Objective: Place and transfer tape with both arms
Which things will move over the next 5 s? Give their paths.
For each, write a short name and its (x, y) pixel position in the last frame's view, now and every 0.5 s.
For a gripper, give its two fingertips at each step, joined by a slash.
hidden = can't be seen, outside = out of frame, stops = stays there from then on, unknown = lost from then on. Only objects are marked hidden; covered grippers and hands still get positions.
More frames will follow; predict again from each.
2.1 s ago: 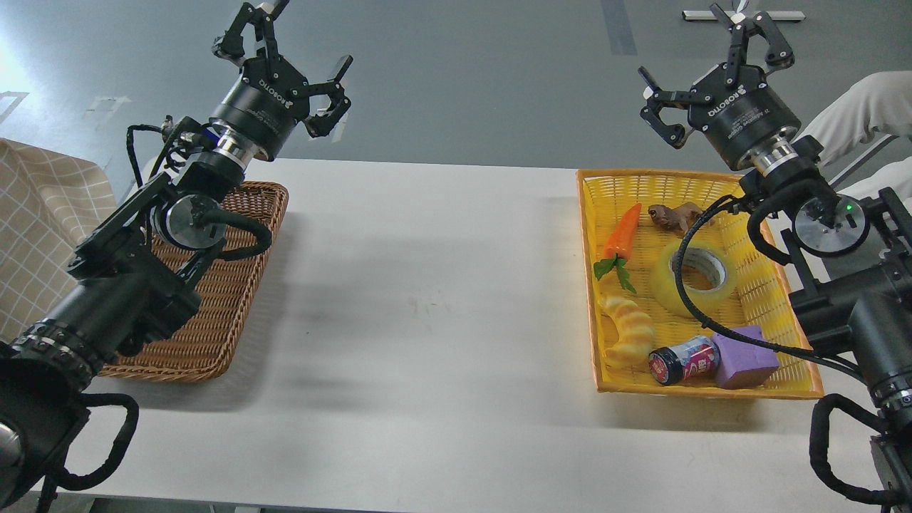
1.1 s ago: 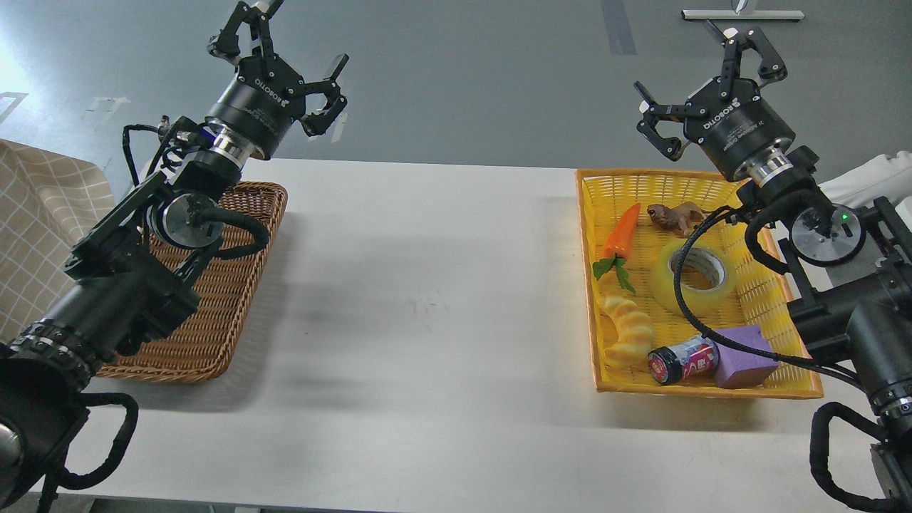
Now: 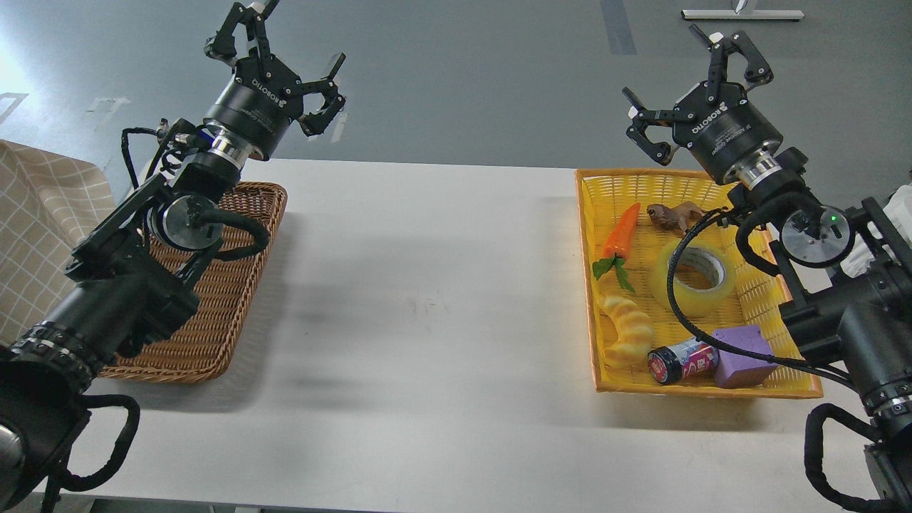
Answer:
robot's right gripper: (693, 28)/(631, 84) (691, 30)/(630, 87) (655, 71)/(630, 135) (645, 134)/(662, 185) (677, 102)/(706, 148) (696, 135)/(736, 169) (722, 198)/(777, 211) (720, 233)/(775, 240) (710, 250)/(760, 255) (704, 261)/(750, 264) (703, 269)/(742, 271)

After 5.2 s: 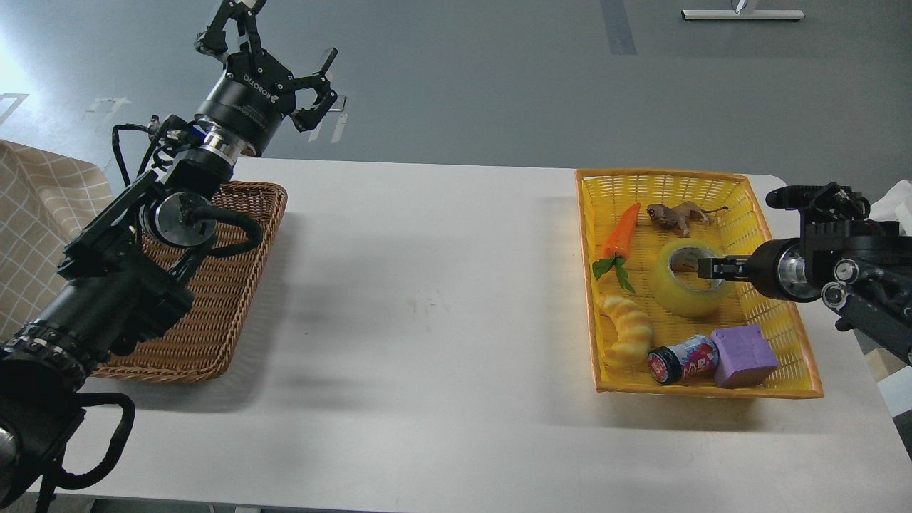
yellow tape roll: (693, 276) (693, 276) (689, 276) (685, 262) (681, 230) (663, 176) (610, 147) (531, 170) (485, 209) (483, 238) (481, 267)
robot's right gripper: (701, 269)/(737, 270) (705, 271)/(734, 271) (702, 272)/(724, 273) (712, 267)/(714, 267) (711, 226)/(713, 226) (696, 156)/(699, 156) (637, 130)/(640, 130) (550, 155)/(553, 155) (491, 204)/(494, 203) (482, 245)/(485, 244) (500, 258)/(504, 257)

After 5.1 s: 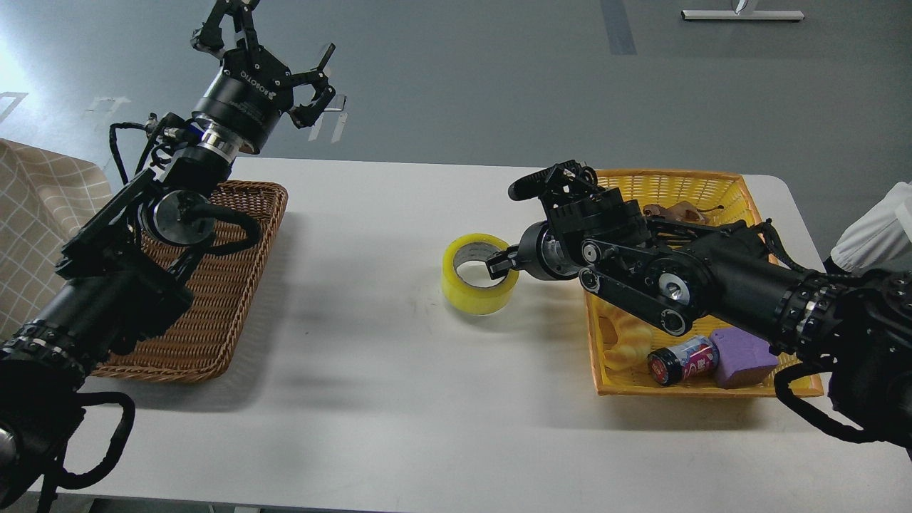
robot's left gripper: outside/(325, 42) outside/(326, 42) outside/(325, 42) outside/(325, 42) outside/(326, 45) outside/(320, 48) outside/(318, 44) outside/(328, 41) outside/(334, 32) (376, 15)/(367, 65) (437, 104)/(400, 115)
robot's right gripper: (500, 261)/(504, 259) (499, 274)/(509, 270) (479, 280)/(526, 265) (470, 260)/(519, 243) (515, 178)/(568, 167) (620, 69)/(662, 97) (754, 6)/(729, 78) outside/(783, 57) (881, 15)/(780, 60) (847, 40)/(754, 84) (872, 74)/(780, 116)

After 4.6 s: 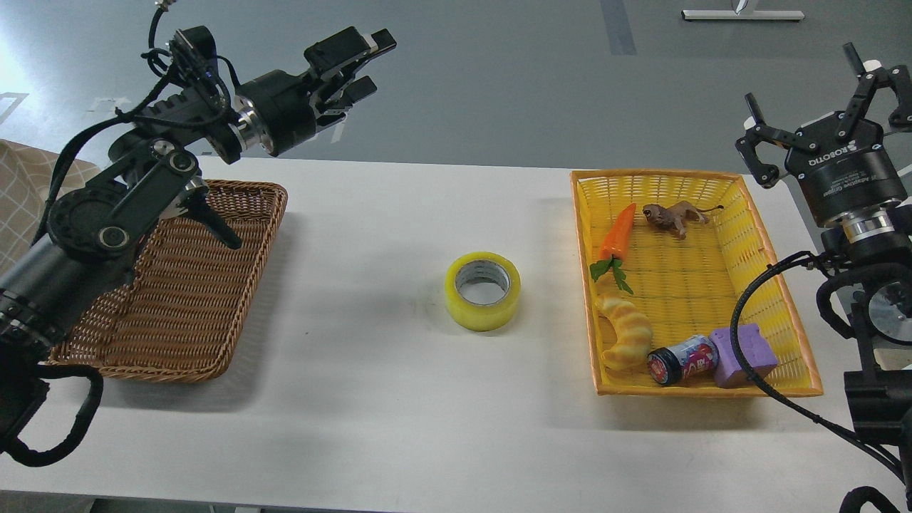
yellow tape roll: (482, 291) (482, 291) (482, 291) (482, 291) (482, 291) (482, 291) (482, 291) (483, 291) (485, 291) (474, 239) (397, 180)
robot's left gripper: (389, 37)/(373, 80) (443, 129)/(402, 130) (440, 181)/(396, 161) (467, 195)/(420, 173) (485, 228)/(437, 205) (480, 264)/(435, 239) (485, 268)/(439, 245) (492, 282)/(449, 261) (469, 276)/(469, 276) (463, 225)/(463, 225) (380, 155)/(380, 155)
robot's right gripper: (850, 46)/(758, 90) (875, 85)/(784, 125) (872, 107)/(784, 144) (873, 111)/(784, 147) (870, 119)/(783, 154) (866, 126)/(780, 161) (864, 130)/(779, 165) (863, 136)/(778, 171) stops

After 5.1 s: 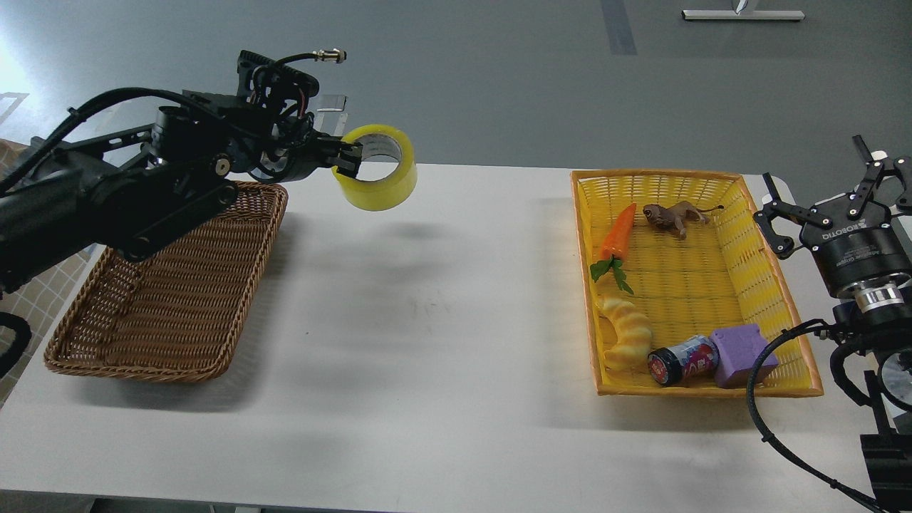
yellow tape roll: (375, 167) (270, 168) (194, 208) (187, 243) (179, 256) (185, 260) (189, 271) stops
robot's left gripper: (354, 148)/(354, 148) (241, 150)/(241, 150) (169, 190)/(169, 190) (166, 228)/(166, 228) (155, 241)/(155, 241) (159, 242)/(159, 242) (181, 255)/(141, 247) (189, 220)/(142, 220) (205, 14)/(178, 61) outside outside
robot's right gripper: (859, 138)/(774, 171) (849, 138)/(767, 171) (840, 141)/(758, 173) (838, 145)/(757, 178) (835, 147)/(754, 179) (835, 147)/(754, 179) (836, 147)/(756, 179) (837, 147)/(757, 179) (846, 135)/(763, 168) (897, 74)/(803, 117) outside/(809, 37)

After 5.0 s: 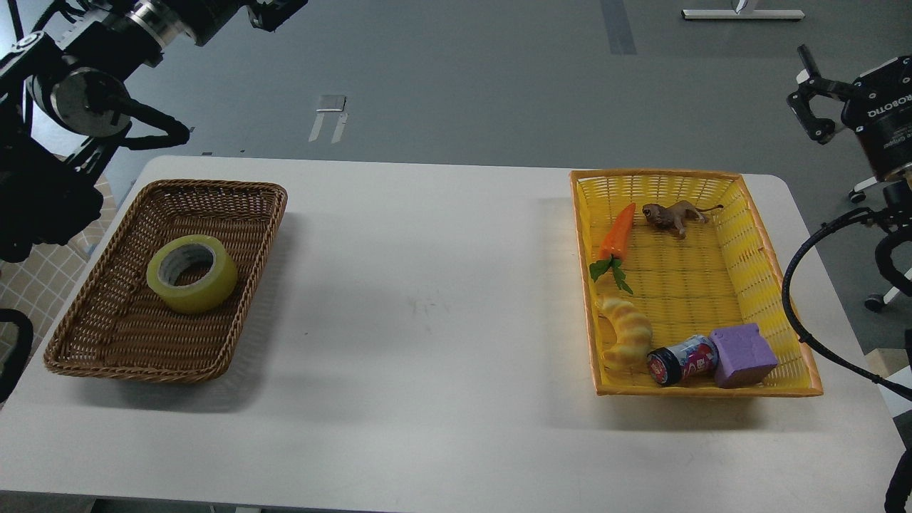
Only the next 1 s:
robot's left gripper: outside outside outside/(369, 33)
robot's right gripper: outside/(806, 37) outside/(724, 30) (693, 1)/(629, 59)

